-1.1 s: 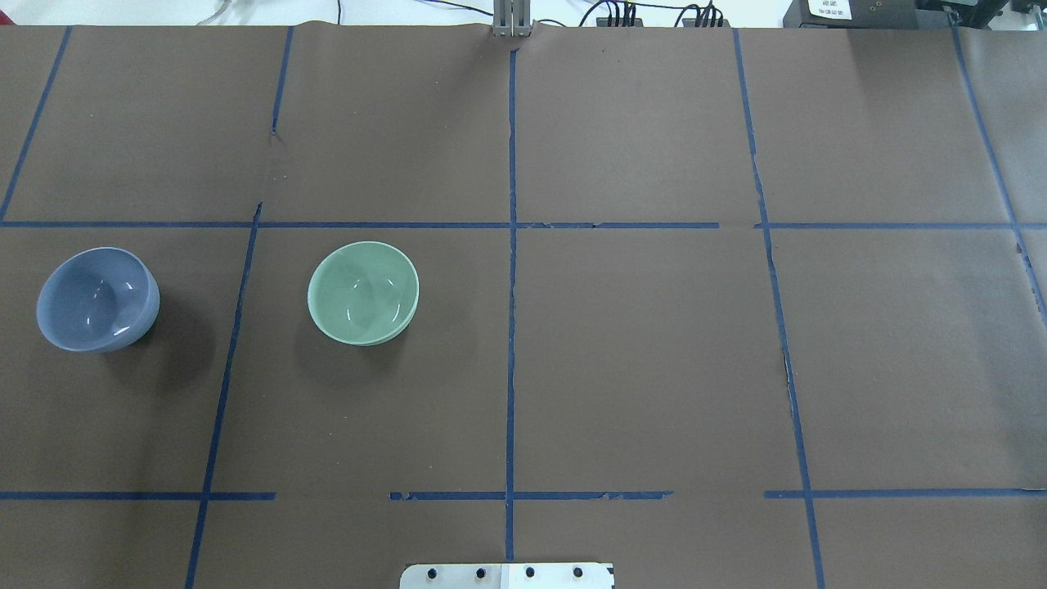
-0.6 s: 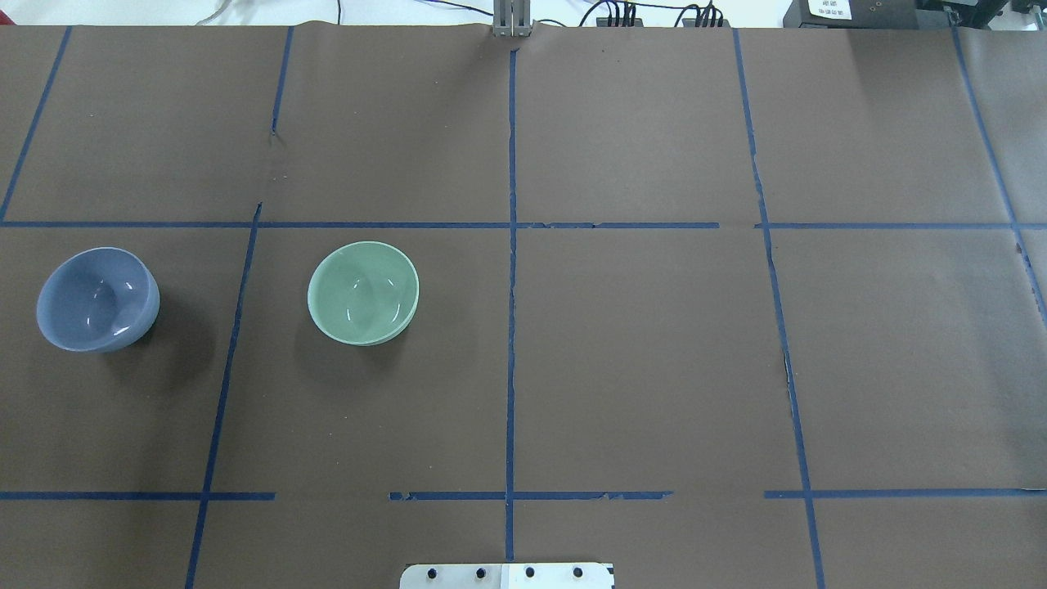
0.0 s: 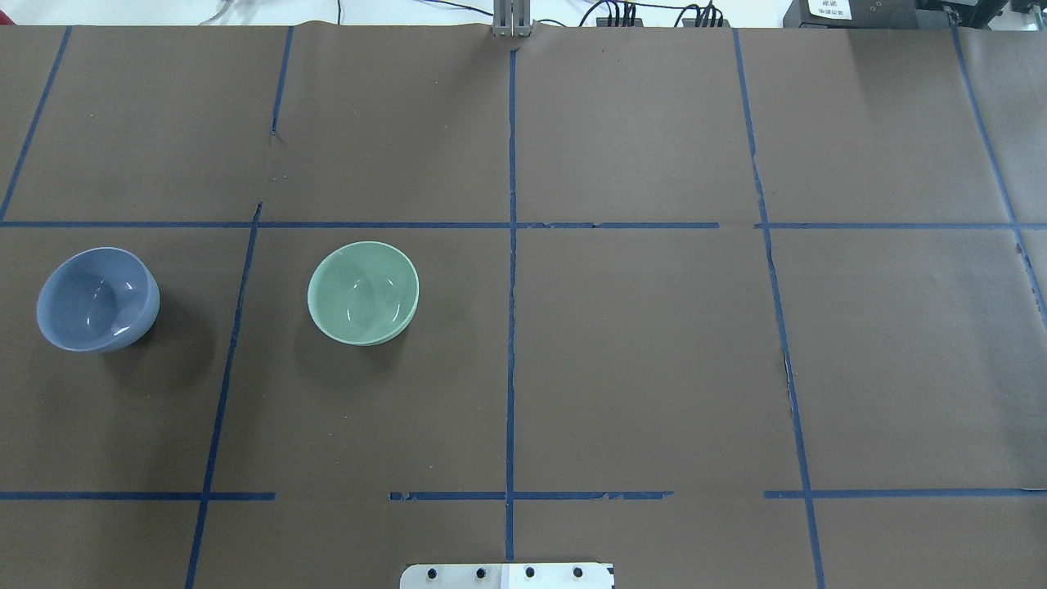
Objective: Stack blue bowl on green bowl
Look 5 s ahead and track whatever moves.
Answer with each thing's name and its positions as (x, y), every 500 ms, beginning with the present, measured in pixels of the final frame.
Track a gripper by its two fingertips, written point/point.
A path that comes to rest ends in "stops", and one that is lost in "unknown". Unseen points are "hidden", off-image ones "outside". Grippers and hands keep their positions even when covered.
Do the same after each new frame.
blue bowl: (98, 299) (98, 299) (98, 299) (98, 299) (98, 299) (102, 303) (92, 287) (70, 253) (157, 241) (262, 232) (327, 254)
black robot gripper: outside outside outside (58, 291)/(11, 300) (87, 308)/(32, 314) (80, 309)/(53, 312) (57, 293)/(47, 296) (29, 266)/(19, 269) (116, 259)/(107, 262) (224, 256)/(214, 257) (291, 277)/(281, 278)

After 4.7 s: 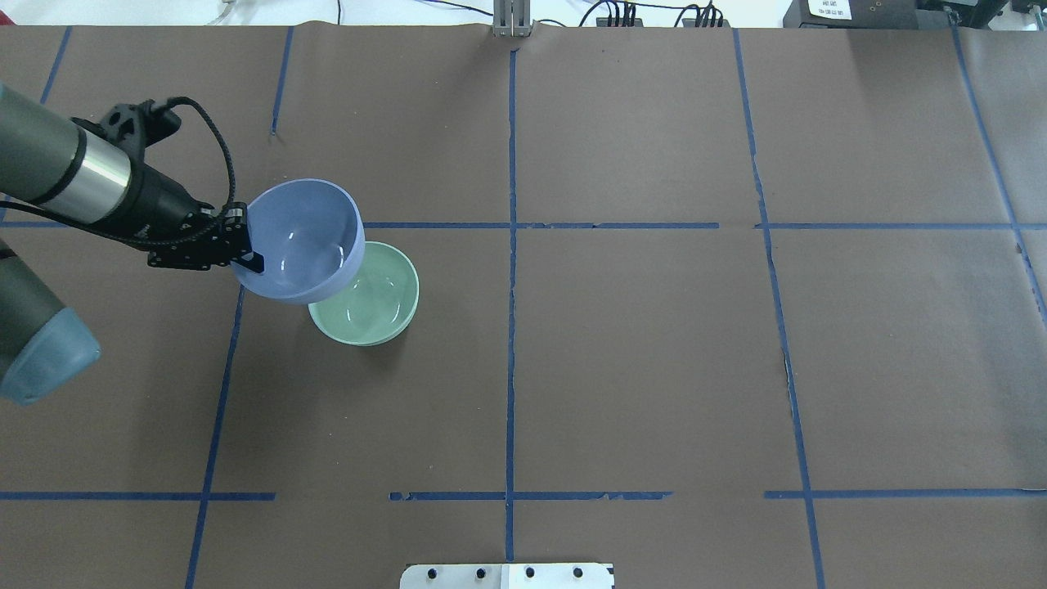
blue bowl: (299, 240) (341, 261) (348, 271) (360, 288) stops
black robot gripper: (262, 263)/(252, 265) (307, 284)/(297, 285) (315, 285)/(294, 291) (321, 270)/(269, 290) (290, 226)/(231, 244) (113, 173)/(69, 189) outside outside outside outside outside

